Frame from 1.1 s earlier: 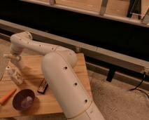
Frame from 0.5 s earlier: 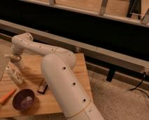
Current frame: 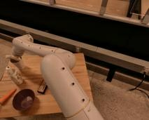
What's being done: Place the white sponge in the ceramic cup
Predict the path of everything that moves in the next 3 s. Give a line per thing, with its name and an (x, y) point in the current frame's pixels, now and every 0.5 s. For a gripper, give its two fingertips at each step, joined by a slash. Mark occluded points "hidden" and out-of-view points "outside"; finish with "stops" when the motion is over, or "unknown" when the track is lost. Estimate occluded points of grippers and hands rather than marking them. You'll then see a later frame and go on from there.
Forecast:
white sponge: (12, 57) (12, 58) (13, 58) (13, 59) (15, 60) stops
robot's right gripper: (12, 59)/(12, 59) (13, 61)/(13, 60) (13, 64)/(14, 55) (13, 66)/(15, 52) (13, 65)/(15, 52) (13, 63)/(16, 49) (21, 60)/(25, 46)

